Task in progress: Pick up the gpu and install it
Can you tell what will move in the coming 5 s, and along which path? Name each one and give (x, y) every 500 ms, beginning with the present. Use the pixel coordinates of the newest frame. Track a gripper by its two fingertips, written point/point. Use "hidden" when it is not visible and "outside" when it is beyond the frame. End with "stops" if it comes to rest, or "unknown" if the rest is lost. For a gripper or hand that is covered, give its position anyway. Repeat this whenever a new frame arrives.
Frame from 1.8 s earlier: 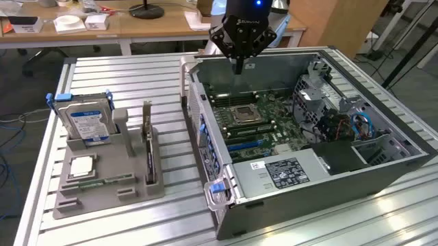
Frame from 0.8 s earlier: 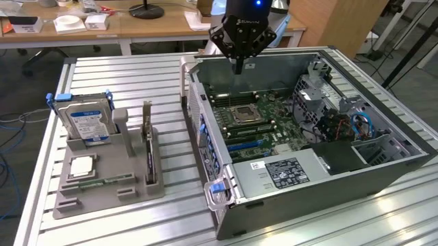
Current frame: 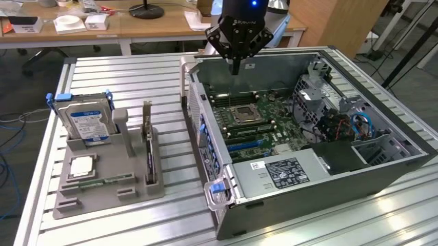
gripper: (233, 72)/(232, 72) (230, 73)/(230, 73) (228, 73)/(228, 73) (226, 74)/(226, 74) (224, 74)/(223, 74) (221, 75)/(221, 75) (219, 75)/(219, 75) (217, 75)/(217, 75) (216, 75)/(215, 75) stops

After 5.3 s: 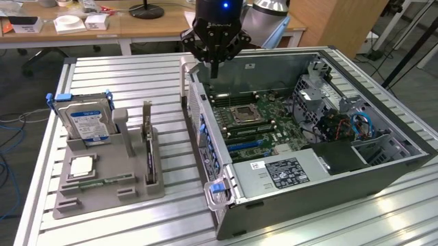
gripper: (212, 76)/(211, 76) (210, 76)/(210, 76) (209, 77)/(209, 77) (208, 77)/(207, 77) (206, 77)/(206, 77) (205, 77)/(205, 77) (204, 77)/(204, 77) (203, 78)/(203, 78) (201, 78)/(201, 78) stops

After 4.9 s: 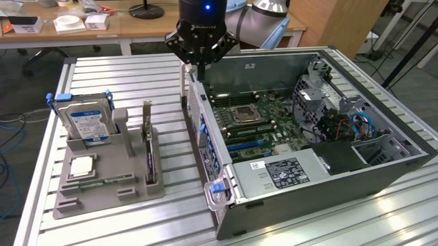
gripper: (199, 78)/(199, 78) (198, 79)/(198, 79) (195, 79)/(195, 79) (193, 79)/(192, 79) (189, 80)/(189, 80) (187, 80)/(186, 80) (184, 81)/(184, 81) (181, 81)/(181, 81) (180, 81)/(180, 81) (179, 81)/(179, 81) (176, 82)/(175, 82)

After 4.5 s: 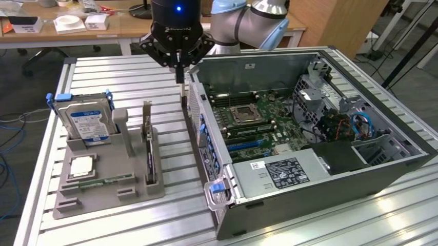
gripper: (179, 81)/(179, 81) (176, 82)/(175, 82) (172, 82)/(172, 82) (168, 83)/(167, 83) (165, 83)/(165, 83) (162, 83)/(162, 83) (160, 83)/(160, 83) (157, 84)/(157, 84) (153, 84)/(153, 84) (149, 84)/(149, 84) (143, 85)/(143, 85)

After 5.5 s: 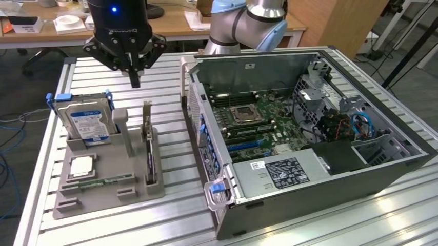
gripper: (136, 86)/(136, 86) (136, 87)/(136, 87) (137, 97)/(137, 97) (139, 106)/(138, 106) (143, 111)/(136, 112) (150, 114)/(131, 116) (154, 117)/(130, 119) (154, 123)/(131, 125) (156, 127)/(132, 130) (158, 130)/(135, 133) (160, 133)/(138, 136)

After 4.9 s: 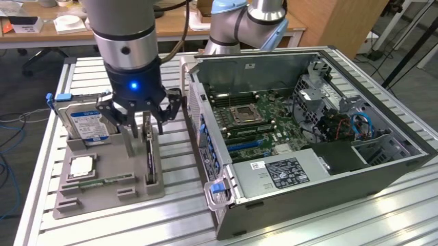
gripper: (160, 133)/(137, 135) (161, 136)/(139, 139) (162, 139)/(140, 142) (162, 142)/(140, 145) (161, 145)/(140, 148) (160, 148)/(139, 151) (160, 150)/(139, 153) (161, 152)/(141, 155) (161, 153)/(141, 156) (158, 154)/(144, 156) (157, 154)/(143, 156)

